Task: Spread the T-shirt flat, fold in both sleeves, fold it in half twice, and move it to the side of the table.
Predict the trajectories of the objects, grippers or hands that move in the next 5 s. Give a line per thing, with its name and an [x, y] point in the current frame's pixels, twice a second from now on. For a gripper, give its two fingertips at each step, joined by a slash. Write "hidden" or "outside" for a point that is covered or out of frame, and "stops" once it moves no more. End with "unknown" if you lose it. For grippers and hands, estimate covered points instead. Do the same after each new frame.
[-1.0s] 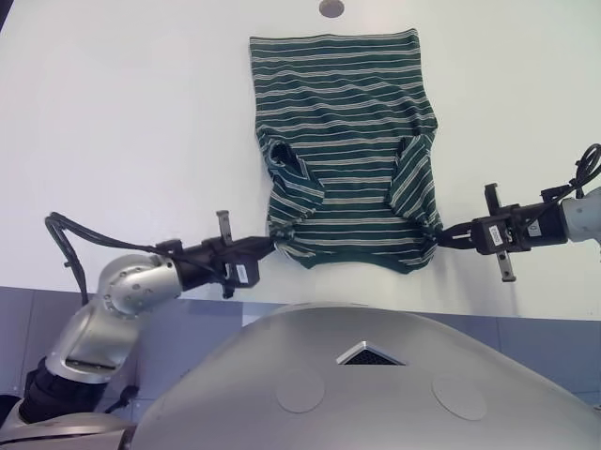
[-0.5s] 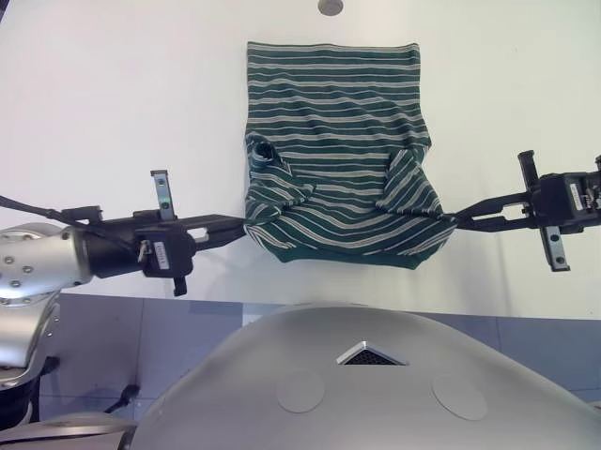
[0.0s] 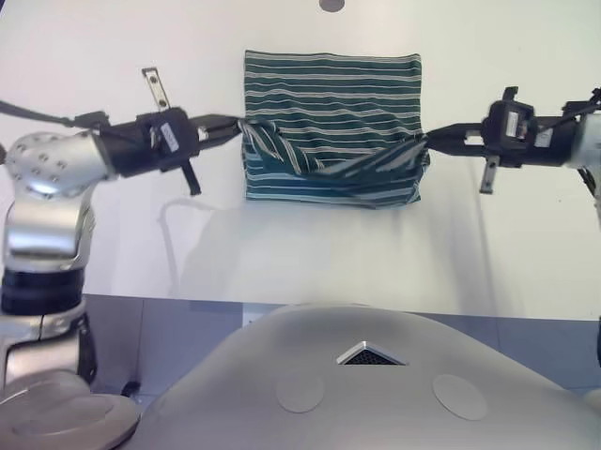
green striped T-shirt: [333, 129] [327, 102] [322, 75] [319, 65] [319, 65] [321, 73] [323, 95] [324, 113] [323, 129] [320, 142] [319, 144]
left gripper: [244, 121]/[245, 126] [242, 71]/[244, 75] [239, 20]/[244, 25] [221, 0]/[238, 11] outside outside outside outside [191, 0]/[278, 11] [226, 30]/[294, 58] [251, 105]/[287, 136]
right gripper: [423, 138]/[423, 143] [409, 84]/[408, 90] [395, 31]/[393, 36] [384, 4]/[376, 19] [411, 0]/[385, 14] [407, 56]/[392, 122] [403, 76]/[392, 137] [406, 67]/[391, 132] [391, 54]/[374, 127] [360, 96]/[354, 161] [368, 133]/[367, 182]

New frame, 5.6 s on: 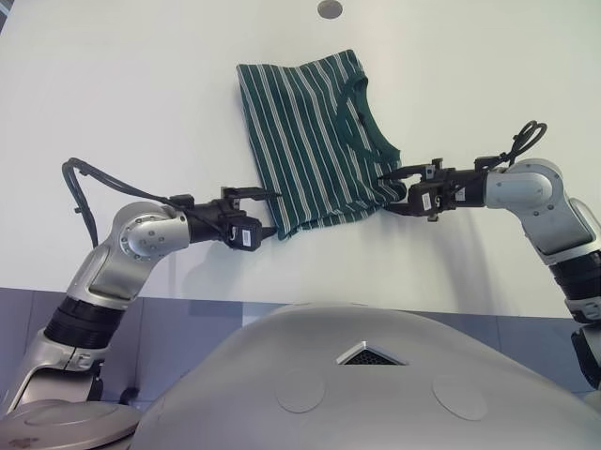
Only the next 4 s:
green striped T-shirt: [317, 145] [317, 144] [320, 151] [325, 159] [313, 127] [305, 107] [345, 104] [446, 98] [527, 93]
left gripper: [282, 194]/[279, 230] [281, 207]/[279, 220] [278, 197]/[277, 203] [254, 164]/[256, 168] [250, 111]/[253, 115] [228, 73]/[246, 71] [179, 68]/[218, 55] [128, 78]/[165, 63] [86, 86]/[122, 68]
right gripper: [378, 178]/[382, 207] [377, 196]/[377, 203] [380, 197]/[380, 203] [386, 168]/[387, 175] [365, 117]/[363, 125] [377, 77]/[359, 74] [433, 67]/[398, 52] [483, 76]/[453, 72] [522, 82]/[497, 88]

